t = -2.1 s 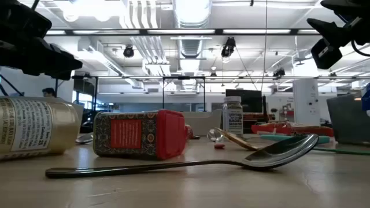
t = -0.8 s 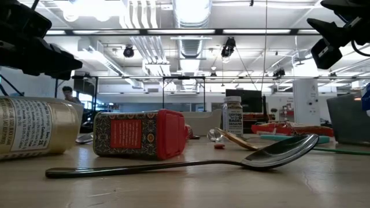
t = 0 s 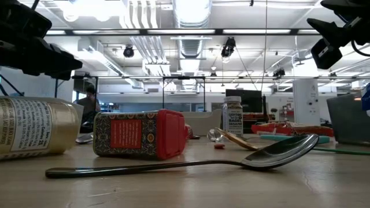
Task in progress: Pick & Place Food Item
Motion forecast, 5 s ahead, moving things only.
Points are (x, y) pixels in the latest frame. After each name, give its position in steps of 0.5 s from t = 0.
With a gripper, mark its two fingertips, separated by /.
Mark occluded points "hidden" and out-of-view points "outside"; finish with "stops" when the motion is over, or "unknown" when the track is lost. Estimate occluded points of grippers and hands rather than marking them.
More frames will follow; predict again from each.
robot's left gripper: (80, 66)/(80, 66) (80, 66)/(80, 66) (80, 66)/(80, 66) (80, 66)/(80, 66) (80, 66)/(80, 66) (80, 66)/(80, 66) (80, 32)/(80, 32) (75, 13)/(75, 13) (85, 7)/(85, 7) (101, 30)/(101, 30) (100, 34)/(100, 34)
robot's right gripper: (320, 6)/(308, 21) (320, 6)/(308, 21) (320, 6)/(308, 21) (320, 6)/(308, 21) (320, 6)/(308, 21) (320, 6)/(308, 21) outside/(317, 7) outside outside/(295, 4) (287, 27)/(279, 31) (287, 74)/(281, 74)

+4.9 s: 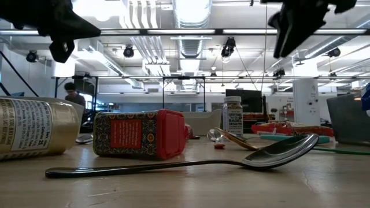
red noodle packet: (293, 129) (293, 129) (293, 129) (293, 129) (293, 130) (294, 130) (297, 131) (298, 130) (295, 116) (295, 91) (318, 57)
robot's right gripper: (282, 62)/(277, 62) (287, 102)/(281, 100) (282, 106)/(279, 104) (290, 127)/(283, 123) (295, 134)/(284, 130) (291, 140)/(281, 135) (287, 139)/(284, 138) (283, 133)/(282, 133) (270, 98)/(270, 98) (273, 54)/(273, 54) (304, 20)/(304, 20)

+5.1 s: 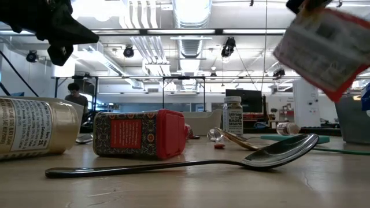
red noodle packet: (323, 51) (340, 48) (357, 45) (369, 50) (369, 60) (351, 63) (328, 79) (318, 92) (314, 96) (312, 96) (311, 97)
gray translucent bin: (367, 118) (367, 118) (367, 118) (367, 118) (366, 118) (359, 118) (334, 118) (317, 118) (314, 118) stops
teal knife: (295, 139) (295, 139) (295, 139) (295, 139) (295, 139) (293, 139) (282, 138) (274, 138) stops
robot's right gripper: (309, 6)/(309, 7) outside outside outside outside outside (349, 40)/(349, 40) (333, 64)/(332, 64) (325, 55)/(325, 56) (327, 63)/(327, 63) (331, 58)/(321, 64)

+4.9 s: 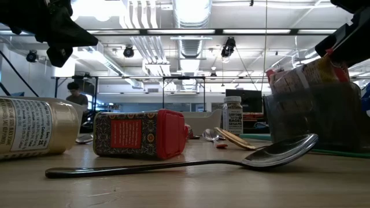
red noodle packet: (311, 96) (310, 99) (310, 99) (310, 99) (310, 99) (310, 99) (319, 100) (341, 102) (369, 100) stops
gray translucent bin: (314, 118) (314, 118) (314, 118) (314, 118) (314, 118) (314, 118) (322, 118) (342, 118) (360, 117) stops
robot's right gripper: (329, 61)/(323, 64) (332, 44)/(314, 58) (286, 7)/(281, 22) (263, 39)/(264, 40) (254, 70)/(254, 70) (254, 98)/(254, 98) (264, 102)/(264, 102) (294, 94)/(294, 94) (335, 82)/(335, 83) (293, 80)/(293, 80) (307, 94)/(307, 94)

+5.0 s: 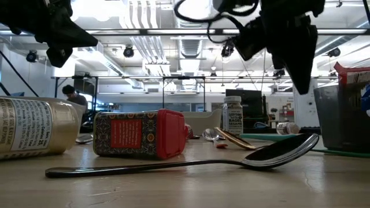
red noodle packet: (369, 101) hidden (369, 110) (360, 128) (357, 134) hidden hidden hidden hidden hidden hidden
gray translucent bin: (360, 117) (369, 116) (369, 116) (361, 117) (358, 117) (362, 118) (367, 118) (369, 118) stops
robot's right gripper: (307, 94)/(307, 94) (346, 88)/(346, 88) outside (305, 85)/(305, 85) (300, 88)/(300, 88) (320, 104)/(320, 104) outside outside/(369, 88) (299, 93)/(299, 93) (277, 112)/(277, 112) (264, 110)/(264, 110)

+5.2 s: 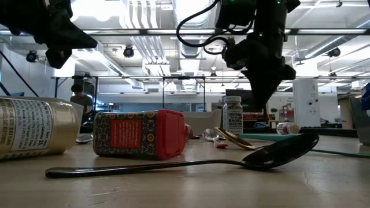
robot's right gripper: (257, 110)/(258, 110) (241, 107)/(242, 107) (242, 107)/(243, 107) (243, 108)/(252, 110) (249, 126)/(261, 126) (248, 136)/(259, 136) (245, 135)/(255, 135) (242, 135)/(252, 134) (248, 139)/(258, 137) (252, 141)/(256, 140) (254, 140)/(255, 140)

